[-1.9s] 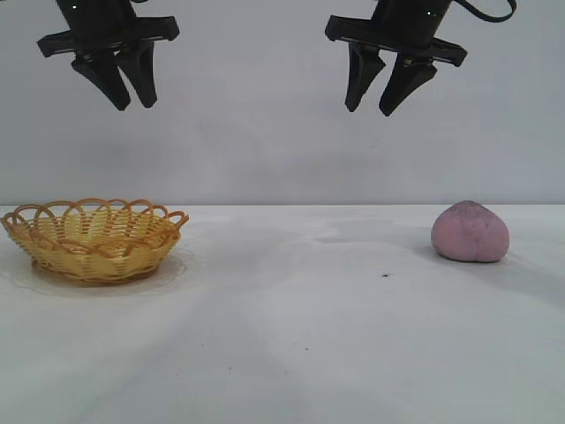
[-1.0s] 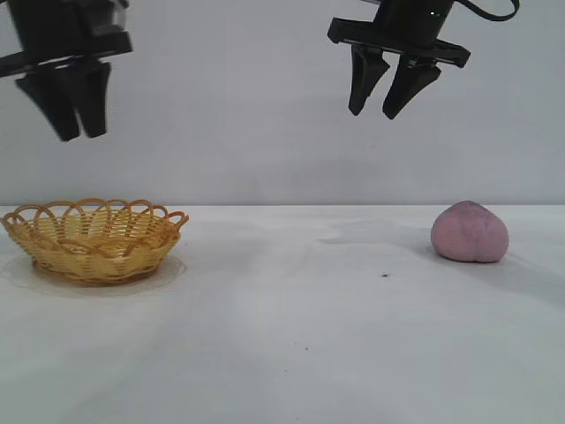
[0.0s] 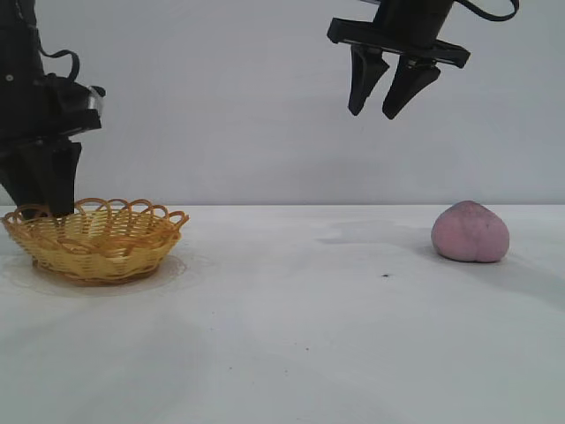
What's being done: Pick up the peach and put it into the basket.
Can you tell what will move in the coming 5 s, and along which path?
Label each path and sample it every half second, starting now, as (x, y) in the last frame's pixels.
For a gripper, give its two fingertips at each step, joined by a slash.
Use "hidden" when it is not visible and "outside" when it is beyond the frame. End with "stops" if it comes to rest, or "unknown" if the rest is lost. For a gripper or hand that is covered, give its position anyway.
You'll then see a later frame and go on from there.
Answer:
yellow wicker basket: (95, 240) (182, 235) (267, 231) (293, 231) stops
left gripper: (37, 221)/(62, 216) (109, 224)/(124, 217) (180, 226)/(187, 219) (183, 212)/(202, 203) (141, 183)/(173, 174) outside outside outside outside outside outside
right gripper: (354, 114)/(389, 118) (354, 115)/(390, 119) (355, 116)/(391, 120) (357, 118)/(393, 122) (361, 119)/(396, 123) (367, 120)/(403, 125) (366, 121)/(402, 126) (365, 121)/(401, 126) (365, 121)/(401, 126) (368, 124)/(405, 129) (392, 137)/(428, 139)

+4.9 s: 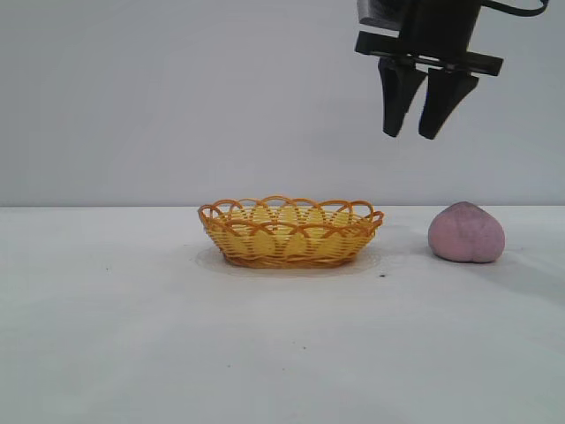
pink peach: (467, 232) (449, 207) (432, 183) (366, 160) (289, 171) (290, 211) (280, 219) (273, 223) stops
right gripper: (391, 136)/(428, 138) (399, 144)/(425, 143) (406, 152)/(423, 149) (356, 146)/(367, 142) (281, 157)/(292, 153) (281, 201)/(291, 195) (308, 168)/(333, 166) (414, 146)/(447, 150) (506, 110)/(543, 114) outside outside

